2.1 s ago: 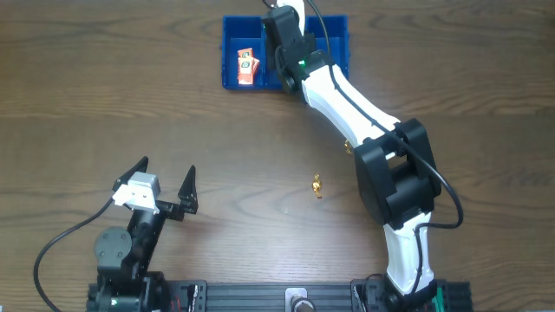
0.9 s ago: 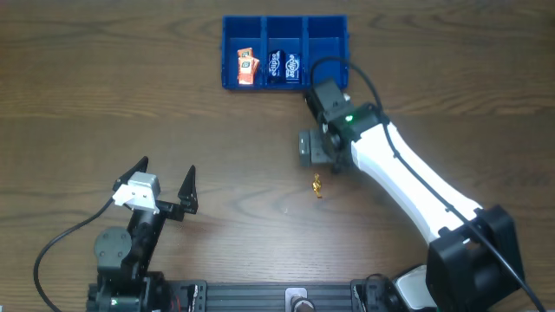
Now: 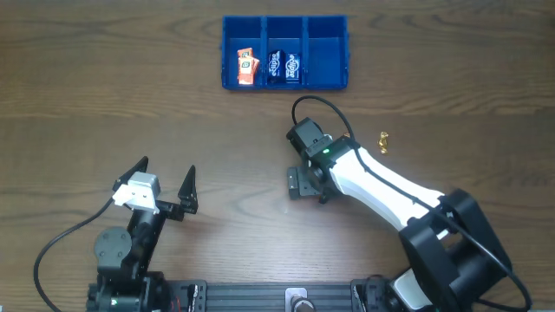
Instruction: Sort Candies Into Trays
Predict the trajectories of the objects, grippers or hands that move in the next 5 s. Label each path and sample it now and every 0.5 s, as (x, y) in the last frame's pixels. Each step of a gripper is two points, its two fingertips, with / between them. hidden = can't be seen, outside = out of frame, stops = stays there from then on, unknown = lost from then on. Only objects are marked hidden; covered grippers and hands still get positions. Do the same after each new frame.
robot's right gripper: (298, 188)/(335, 186) (301, 188)/(330, 187) (303, 186)/(328, 185) (310, 186)/(322, 185) (314, 186)/(319, 185) (327, 56)/(334, 57) (330, 45)/(336, 45) (324, 41)/(340, 41) (315, 48)/(355, 48) (330, 104)/(372, 103) (328, 137)/(364, 136)

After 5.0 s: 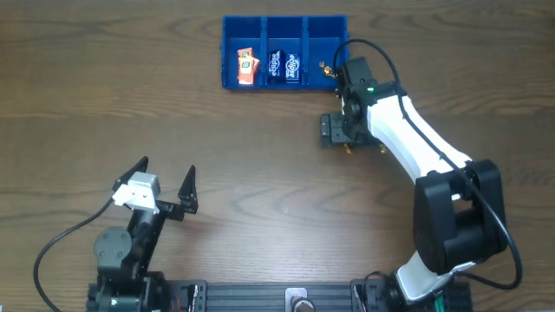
gold wrapped candy: (348, 144) (348, 144) (348, 144) (349, 144) (349, 144) hidden hidden hidden (333, 70) stops
robot's right gripper: (328, 137)/(364, 136) (332, 141)/(365, 140) (337, 144)/(359, 143) (341, 145)/(355, 144) (345, 145)/(350, 144) (343, 50)/(349, 50) (327, 44)/(332, 44) (316, 44)/(331, 44) (314, 55)/(348, 53) (368, 86)/(416, 86) (360, 135)/(400, 134)

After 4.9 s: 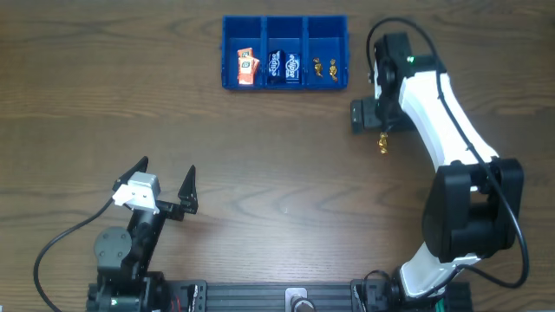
gold wrapped candy: (382, 142) (382, 142) (382, 142) (382, 142) (382, 142) (382, 142) hidden hidden hidden (321, 71) (321, 71)
robot's right gripper: (360, 128)/(400, 127) (363, 140)/(400, 142) (364, 135)/(400, 137) (367, 142)/(398, 144) (370, 140)/(394, 142) (379, 141)/(385, 142) (374, 135)/(380, 135) (349, 32)/(356, 32) (327, 37)/(333, 37) (303, 37)/(342, 37) (328, 33)/(371, 33)

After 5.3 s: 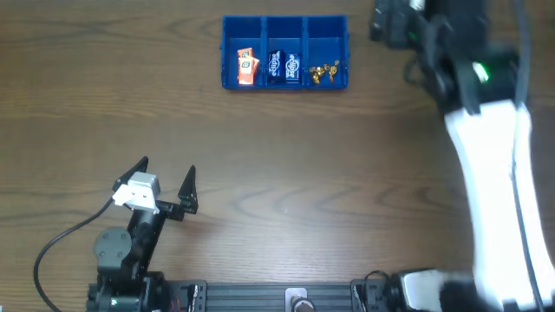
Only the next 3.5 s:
robot's right gripper: (384, 4)/(444, 6) (417, 114)/(474, 122) (389, 146)/(437, 146) (376, 158)/(421, 155) stops

